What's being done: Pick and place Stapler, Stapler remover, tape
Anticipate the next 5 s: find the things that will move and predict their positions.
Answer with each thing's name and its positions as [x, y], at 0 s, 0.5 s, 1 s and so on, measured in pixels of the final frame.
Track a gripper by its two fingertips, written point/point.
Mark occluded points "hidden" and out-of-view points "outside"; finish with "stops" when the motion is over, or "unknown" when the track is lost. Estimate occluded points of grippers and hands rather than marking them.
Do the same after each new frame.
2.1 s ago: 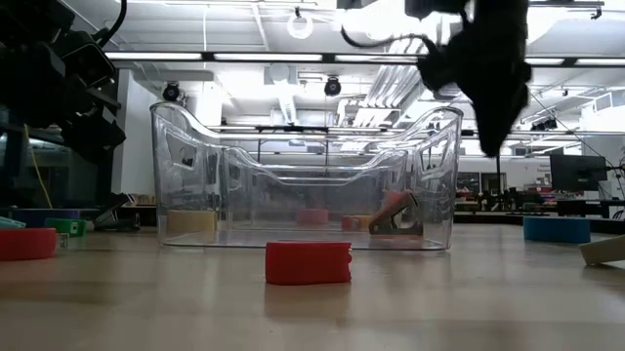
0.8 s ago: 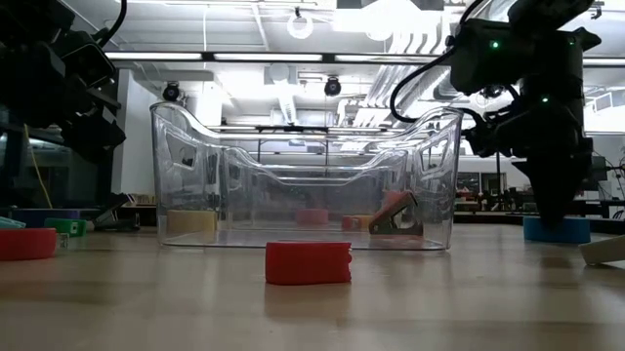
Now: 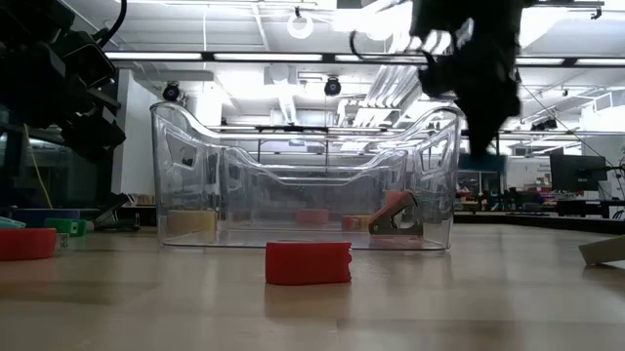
blue tape roll: [481, 163] [396, 137] [334, 156] [313, 194] [312, 198] stops
robot's right gripper: [474, 162]/[474, 163] [386, 127]/[387, 128] [320, 149]/[322, 149] [306, 182]/[308, 182] [302, 183]/[304, 184] [301, 189]/[304, 189] [297, 187]/[303, 189] [304, 171]/[314, 174] [347, 138]/[355, 141] [430, 132]/[439, 136] [536, 178]/[548, 181]

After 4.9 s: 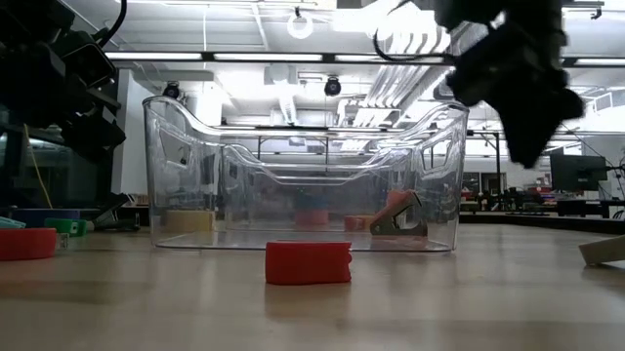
dark navy tape roll: hidden hidden hidden hidden hidden hidden [507, 131] [402, 129] [354, 146] [317, 162] [308, 177]
clear plastic bin: [306, 180] [306, 180] [306, 180] [306, 180] [306, 180] [295, 180] [289, 180] stops
brown metal staple remover: [400, 216] [400, 216] [400, 216] [400, 216] [400, 216] [389, 216] [383, 216] stops
pink stapler: [394, 211] [394, 211] [394, 211] [394, 211] [394, 211] [383, 211] [376, 211] stops
robot's right gripper: [513, 164]/[524, 169] [566, 192]/[594, 197] outside outside outside [574, 205]/[581, 206] [489, 142]/[493, 142] [394, 134]/[396, 134] [336, 145]/[338, 146] [297, 164]/[300, 165] [293, 175]/[297, 177]

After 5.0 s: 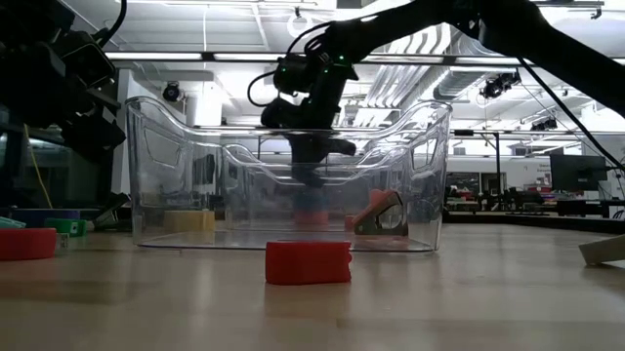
beige stapler: [613, 251] [613, 251] [613, 251] [613, 251] [613, 251] [613, 251] [613, 251] [613, 251] [614, 251] [615, 248] [603, 215]
robot's right gripper: [293, 175]/[297, 177] [294, 176]/[301, 178] [294, 175]/[306, 179] [333, 141]/[346, 144] [373, 107]/[388, 110] [479, 105]/[496, 110] [551, 146]/[571, 164] [590, 203]/[609, 220] outside outside outside

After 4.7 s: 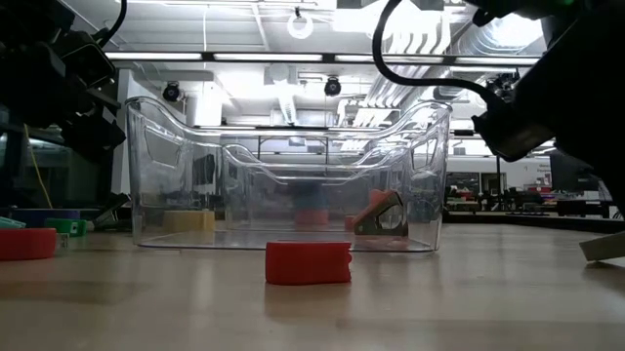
beige stapler: [614, 247] [598, 200] [567, 158] [441, 154] [332, 154] [334, 182] [350, 176] [344, 165] [337, 218] stops
robot's right gripper: outside outside [575, 149]/[582, 158] [391, 83]/[399, 94] [331, 162]/[341, 170] [327, 189]/[343, 197] [322, 182]/[344, 195] [319, 170]/[340, 184] [311, 167]/[338, 183] [340, 55]/[345, 91] outside/[368, 51]

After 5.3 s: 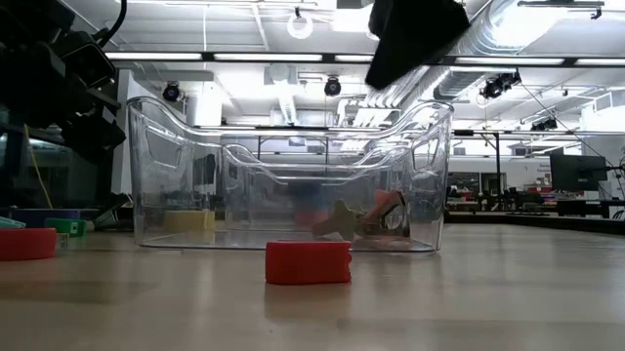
beige stapler: [337, 221] [328, 221] [325, 221] [323, 221] [323, 221] [323, 221] [323, 221] [323, 221] [316, 221] stops
clear plastic bin: [289, 180] [279, 181] [276, 182] [273, 182] [273, 182] [273, 182] [273, 182] [273, 182] [266, 183] stops
brown metal staple remover: [384, 216] [373, 215] [370, 215] [367, 215] [367, 215] [367, 215] [367, 215] [367, 215] hidden hidden hidden
pink stapler: [380, 211] [369, 211] [366, 211] [364, 211] [364, 211] [364, 211] [364, 211] [364, 211] hidden hidden hidden
robot's right gripper: outside/[378, 79] [346, 163]/[333, 177] [330, 125]/[325, 154] [432, 123]/[389, 185] [300, 188]/[384, 270] [314, 309]/[374, 324] outside/[404, 306] [352, 307]/[359, 266] [307, 291]/[325, 258] [313, 292]/[322, 273] [315, 294]/[317, 289]

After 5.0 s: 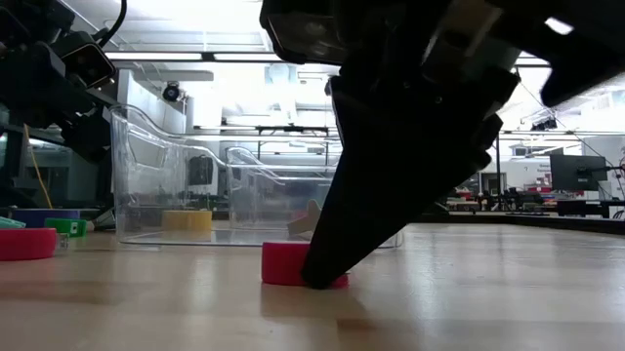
red tape roll: [305, 264] [278, 220] [311, 10] [335, 69] [355, 129] [366, 176] [376, 224] stops
robot's right gripper: [315, 294]/[317, 289] [285, 241]/[294, 248] [320, 13]/[323, 24] [345, 73]/[345, 73] [359, 129]/[360, 130] [373, 175]/[375, 176] [353, 149]/[359, 153] [364, 100]/[372, 111] [444, 89]/[438, 108] [476, 102]/[463, 118] [503, 85]/[479, 102]

